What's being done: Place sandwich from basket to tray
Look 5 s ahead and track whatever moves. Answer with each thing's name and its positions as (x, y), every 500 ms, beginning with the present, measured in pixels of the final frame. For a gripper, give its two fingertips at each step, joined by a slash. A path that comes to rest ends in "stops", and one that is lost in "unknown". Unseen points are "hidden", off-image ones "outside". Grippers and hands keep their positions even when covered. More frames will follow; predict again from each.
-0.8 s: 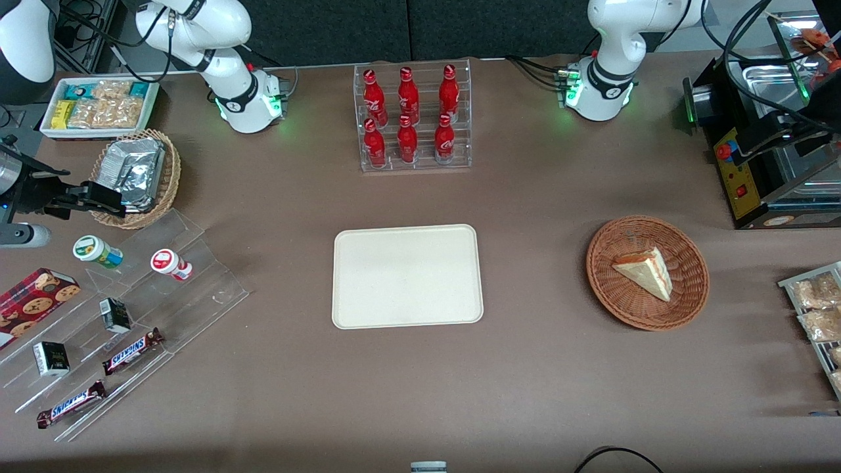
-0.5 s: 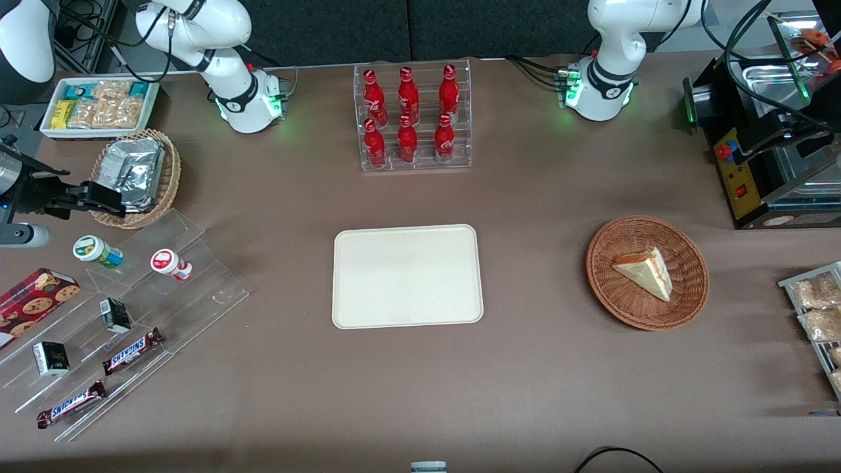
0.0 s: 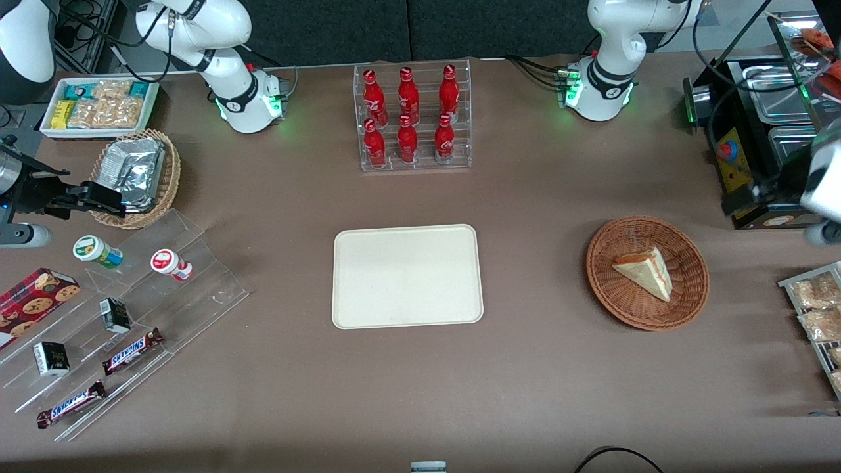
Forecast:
triangular sandwich: (647, 272) (647, 272) (647, 272) (647, 272) (647, 272) (647, 272) (647, 272) (649, 271) (628, 267) (573, 258) (484, 264)
gripper: (726, 211)/(780, 196) (693, 262)/(730, 236) (661, 274)/(685, 246) (658, 273)/(677, 244) (648, 272)/(665, 244) (643, 271)/(659, 244) (642, 273)/(652, 252) (646, 269)/(649, 263) (645, 250)/(649, 245) (573, 240)/(579, 236) (476, 242)/(481, 240)

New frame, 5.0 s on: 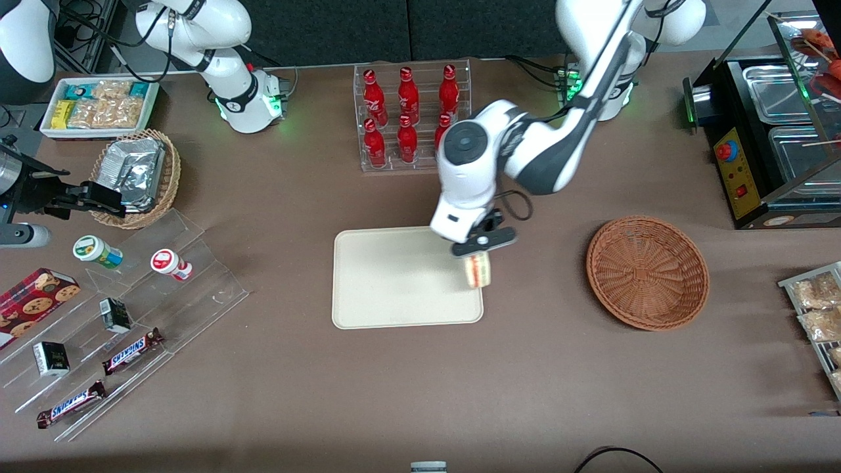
triangular sandwich: (477, 264) (449, 264) (432, 265) stops
gripper: (471, 242)/(477, 240) (442, 246)/(448, 245) (430, 250)/(436, 249) (427, 252)/(440, 251) (411, 259)/(447, 252) (478, 255)/(518, 236) (575, 241)/(621, 218) (684, 210)/(738, 192) (740, 159)/(799, 150) (727, 157)/(786, 150) (735, 137)/(795, 134)

